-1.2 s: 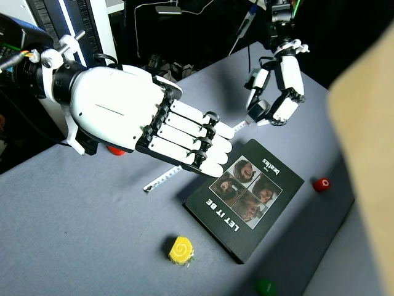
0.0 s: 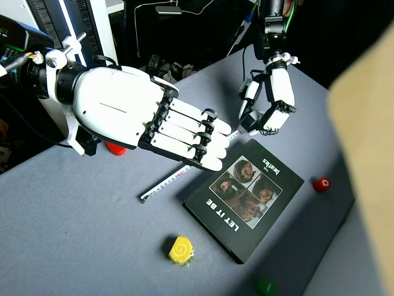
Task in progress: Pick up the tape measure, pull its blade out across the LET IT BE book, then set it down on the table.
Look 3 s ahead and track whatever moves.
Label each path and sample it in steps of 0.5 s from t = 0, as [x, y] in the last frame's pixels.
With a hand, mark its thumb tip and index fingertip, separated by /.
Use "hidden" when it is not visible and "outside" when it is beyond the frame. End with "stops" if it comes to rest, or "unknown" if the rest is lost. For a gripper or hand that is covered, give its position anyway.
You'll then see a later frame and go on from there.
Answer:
grey tape measure: [251, 122] [250, 127] [249, 133] stops
left robot hand: [176, 101]/[230, 129] [176, 101]/[230, 129] [176, 101]/[230, 129] [173, 105]/[222, 131] [166, 115]/[201, 135] [161, 122]/[183, 136] [159, 123]/[175, 133]
right robot hand: [241, 118]/[251, 131] [240, 119]/[255, 137] [249, 116]/[279, 144] [257, 111]/[296, 142] [239, 113]/[267, 135] [218, 112]/[237, 126] [198, 109]/[213, 117]

